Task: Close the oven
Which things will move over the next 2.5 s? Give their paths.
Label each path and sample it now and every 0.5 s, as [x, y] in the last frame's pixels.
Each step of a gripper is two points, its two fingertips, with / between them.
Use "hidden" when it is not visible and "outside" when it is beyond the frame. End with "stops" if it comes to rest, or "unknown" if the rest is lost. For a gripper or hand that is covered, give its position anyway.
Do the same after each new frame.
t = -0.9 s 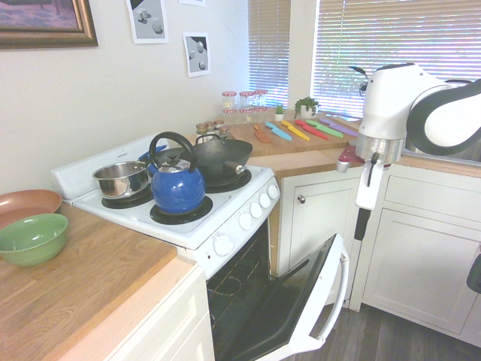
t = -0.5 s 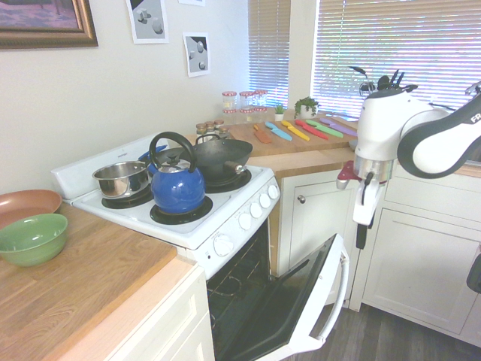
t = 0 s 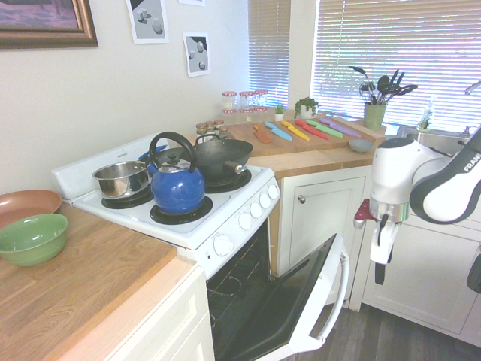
white oven door: [283, 312] [283, 312] [282, 312] [278, 310] [263, 305] [247, 300]
robot gripper: [379, 283]/[387, 262] [365, 309]/[367, 303] [341, 307]/[342, 305] [325, 300]/[327, 297] [287, 279]/[289, 277] [249, 259]/[250, 256]

